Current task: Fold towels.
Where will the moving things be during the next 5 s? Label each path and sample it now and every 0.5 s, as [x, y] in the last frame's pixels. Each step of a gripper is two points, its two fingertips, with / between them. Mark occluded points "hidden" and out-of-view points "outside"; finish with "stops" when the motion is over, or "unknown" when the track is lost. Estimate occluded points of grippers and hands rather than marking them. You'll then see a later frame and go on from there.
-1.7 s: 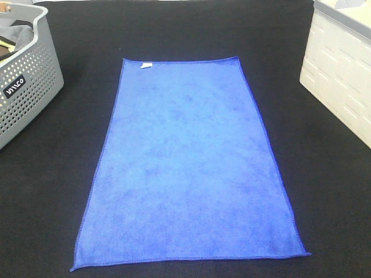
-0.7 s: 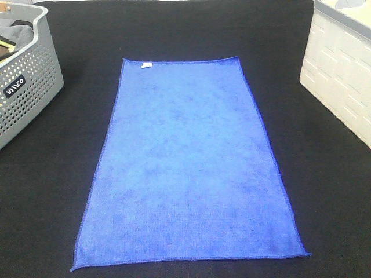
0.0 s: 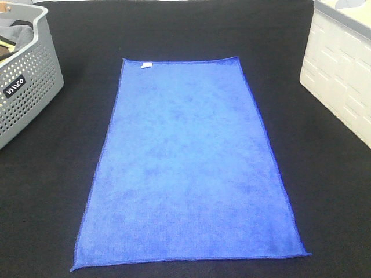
left gripper: outside outside outside outside outside outside outside [52, 191]/[19, 208] [86, 204]/[54, 222] [100, 205]/[69, 222] [124, 205]/[99, 219]
right gripper: outside outside outside outside outside outside outside [335, 195]/[368, 215] [287, 203]/[329, 220] [267, 210]/[303, 228] [258, 212]/[286, 231]

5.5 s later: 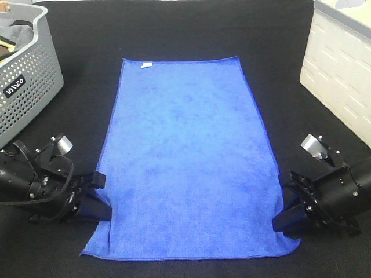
blue towel: [188, 169] [184, 171] [183, 157] [183, 141] [182, 127] [180, 114] [180, 108] stops
left gripper: [111, 214]/[108, 218] [79, 220]/[76, 225] [82, 192]/[79, 196] [88, 160]/[85, 164] [98, 121]/[95, 124] [110, 79]/[107, 82] [115, 69]/[112, 72] [120, 64]/[112, 66] [128, 74]/[100, 76] [123, 99]/[92, 101] [110, 120]/[75, 127]
right gripper: [274, 224]/[282, 231] [285, 228]/[290, 234] [284, 194]/[288, 198] [282, 156]/[286, 160] [267, 115]/[271, 118] [249, 73]/[253, 75] [243, 69]/[247, 72] [236, 70]/[245, 73] [228, 74]/[253, 81] [231, 82]/[256, 92] [243, 96]/[274, 107]

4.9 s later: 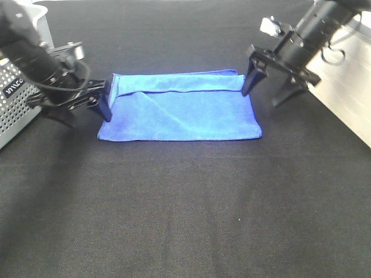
blue towel: [180, 107] [180, 107] [180, 107] [180, 108] [179, 113] [175, 133] [172, 148] [170, 130] stops
left gripper: [110, 120]/[74, 127] [116, 122]/[84, 128] [123, 123]/[93, 130] [123, 128]/[102, 133] [109, 141]/[106, 142] [91, 159]/[87, 161] [77, 168]/[73, 170] [89, 118]/[86, 120] [100, 112]/[88, 115] [113, 121]/[75, 127] [113, 122]/[78, 129]
right gripper: [243, 94]/[274, 106] [241, 106]/[269, 114] [239, 117]/[265, 123] [239, 125]/[258, 129] [247, 131]/[251, 132] [257, 155]/[261, 157] [264, 168]/[268, 170] [251, 115]/[254, 117] [240, 107]/[251, 112] [227, 114]/[262, 129] [227, 115]/[263, 131]

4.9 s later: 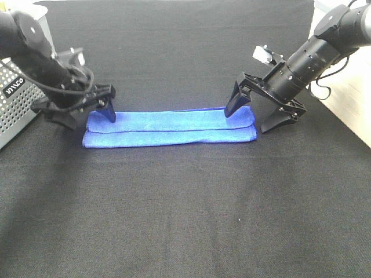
blue towel: [170, 127] [170, 127] [168, 129] [144, 128] [167, 123] [180, 122] [181, 126] stops
left gripper: [114, 121]/[76, 128] [110, 125]/[85, 133] [99, 127]/[94, 129] [80, 103]/[76, 105] [143, 81]/[138, 83] [195, 94]/[189, 98] [203, 59]/[169, 78] [140, 75]/[103, 82] [127, 79]/[89, 84] [127, 79]/[89, 85] [111, 65]/[69, 66]
right gripper: [227, 115]/[263, 131] [227, 115]/[263, 130] [227, 117]/[263, 133] [229, 100]/[265, 118] [232, 91]/[271, 109] [235, 94]/[275, 112] [229, 89]/[265, 108] [155, 81]/[191, 105] [150, 104]/[183, 124] [182, 99]/[211, 120] [215, 80]/[251, 97]

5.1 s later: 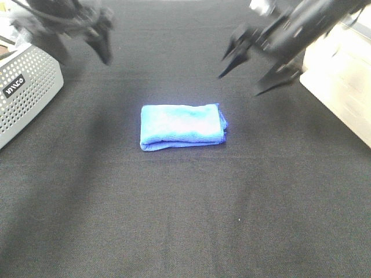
right gripper: [219, 77]/[256, 94] [260, 78]/[305, 89] outside outside outside outside outside outside outside outside outside

